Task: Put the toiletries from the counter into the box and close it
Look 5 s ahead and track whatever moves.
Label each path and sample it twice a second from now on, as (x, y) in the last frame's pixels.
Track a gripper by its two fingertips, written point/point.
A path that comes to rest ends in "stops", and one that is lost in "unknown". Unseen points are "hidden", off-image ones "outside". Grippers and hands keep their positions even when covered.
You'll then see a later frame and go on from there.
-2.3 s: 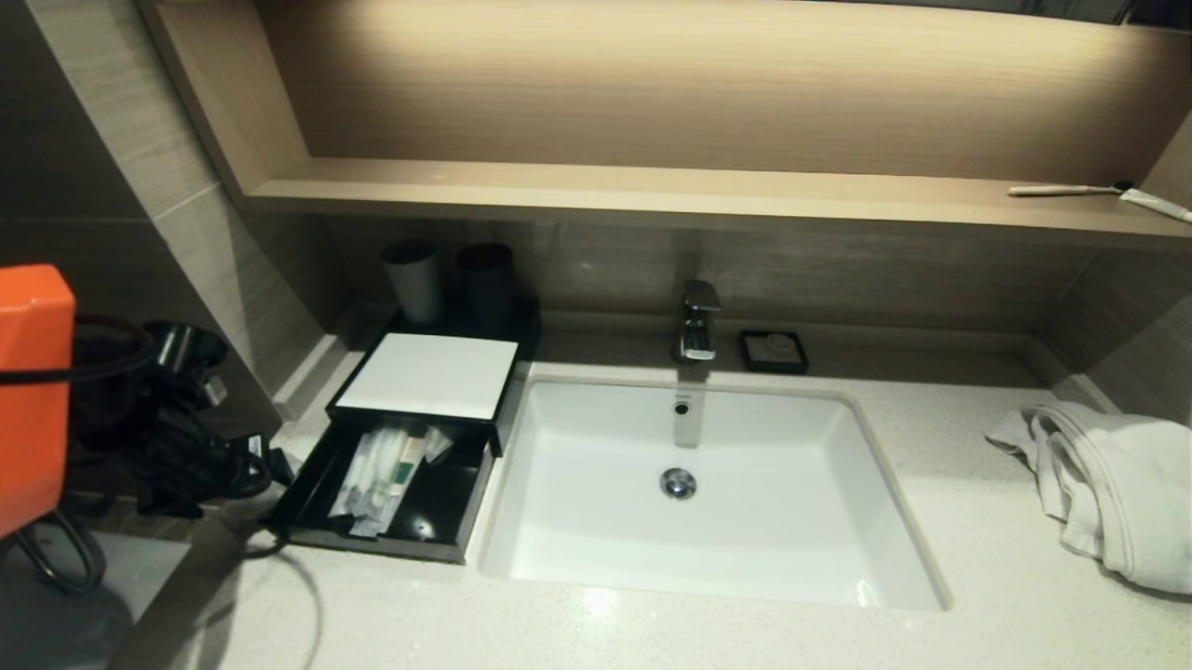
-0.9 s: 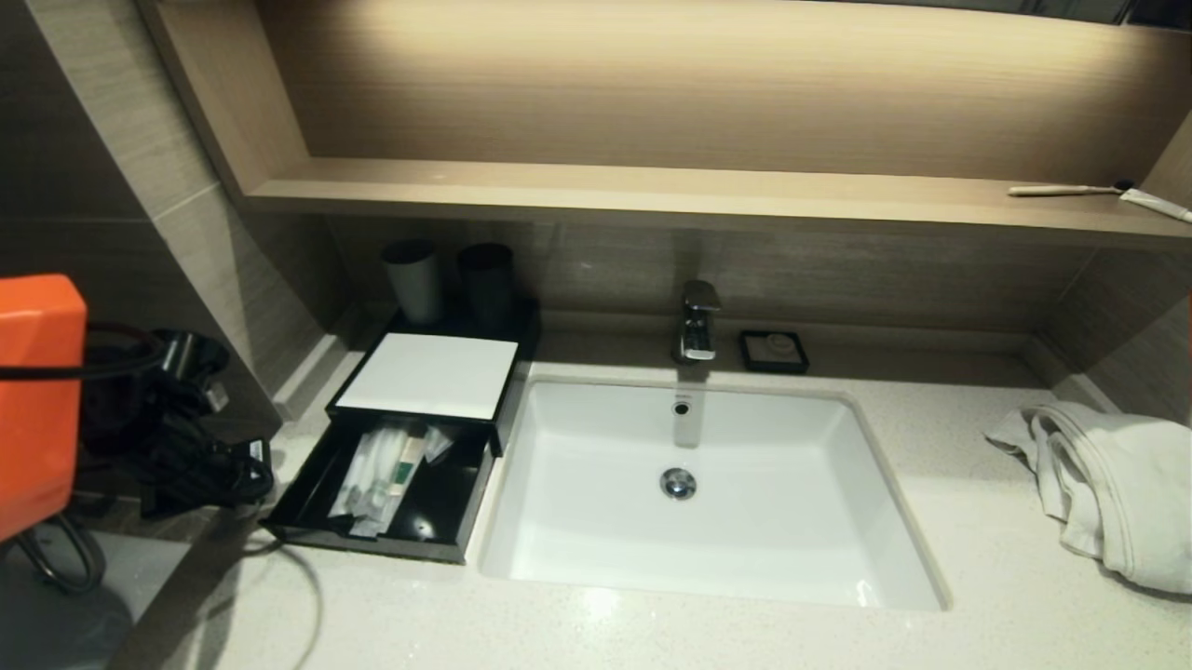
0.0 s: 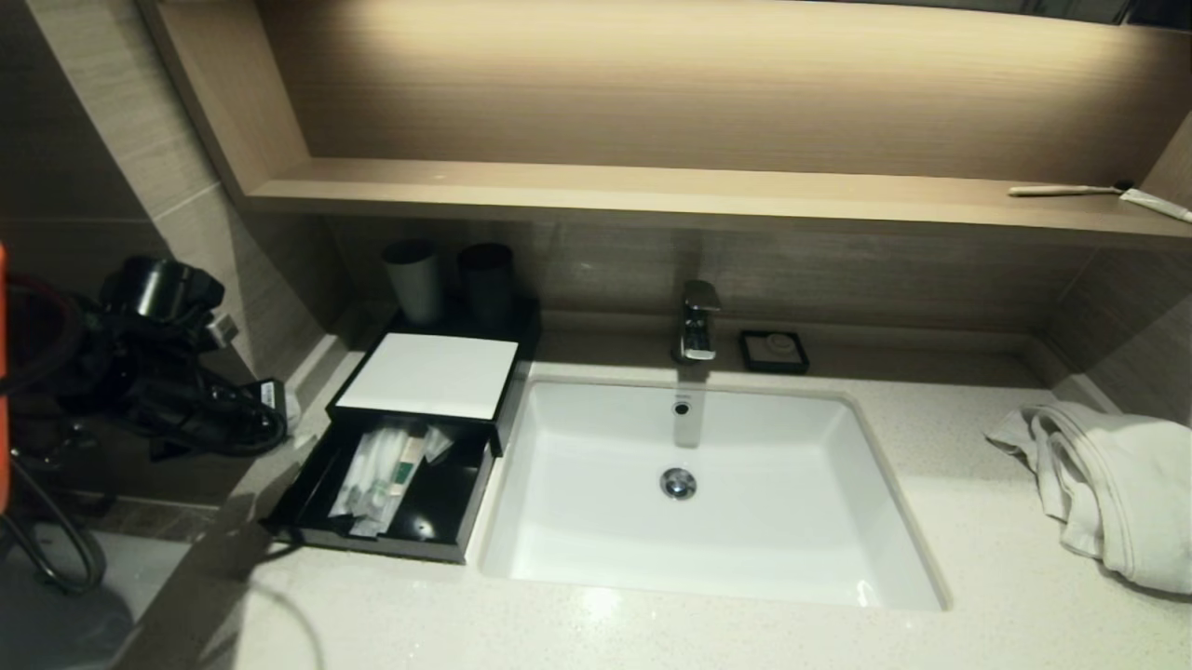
white plastic toiletry packet: (300, 411) (366, 401) (413, 417) (428, 439) (432, 456) stops
robot's left gripper: (268, 443)/(271, 442) (353, 430)/(355, 429) (400, 443)/(403, 443) (416, 465)/(419, 464) (414, 484)/(417, 484) (403, 490)/(442, 484) (380, 474)/(452, 462) (377, 493)/(391, 491) (357, 551)/(360, 551) (352, 581)/(355, 581) (355, 575)/(358, 575)

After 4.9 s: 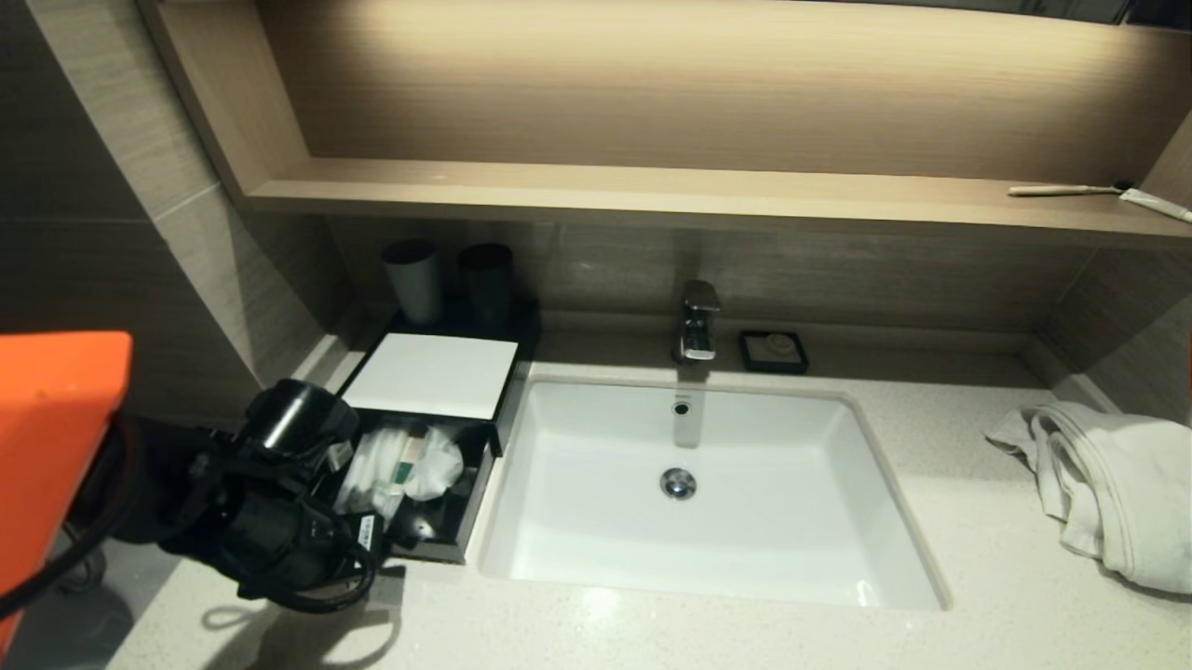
white plastic toiletry packet: (432, 463) (436, 460) (440, 454) (444, 442) (447, 431) hidden hidden hidden hidden hidden hidden
black box drawer: (385, 486) (390, 477) (396, 467) (404, 449) (411, 434) (415, 422) (420, 413) (424, 404) (428, 396) stops
robot's left gripper: (355, 577)/(358, 576) (362, 557)/(364, 557) (374, 532)/(376, 532) (381, 513)/(383, 512) (387, 491)/(389, 490) (396, 480)/(398, 479) (402, 470)/(404, 469) (405, 459)/(407, 458) (405, 445)/(407, 444) (406, 438)/(409, 438) (386, 457)/(389, 457)

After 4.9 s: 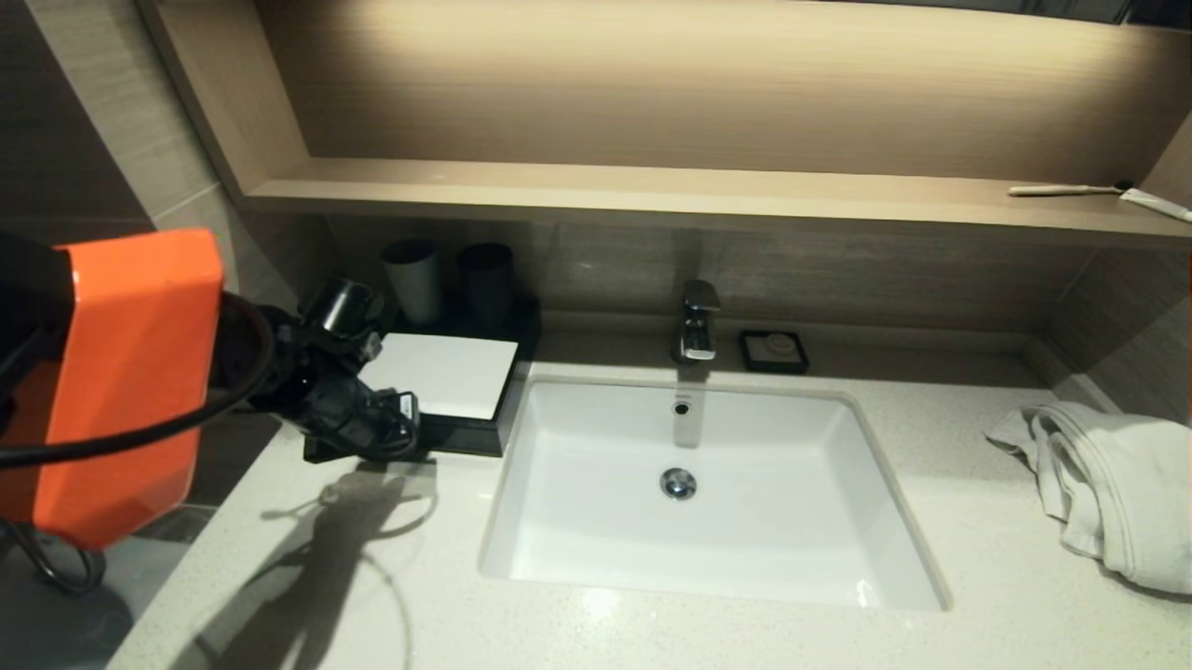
robot's left gripper: (394, 450)/(396, 450) (355, 475)/(358, 475) (267, 477)/(270, 477) (168, 483)/(172, 482) (46, 550)/(50, 549) outside outside outside outside outside outside

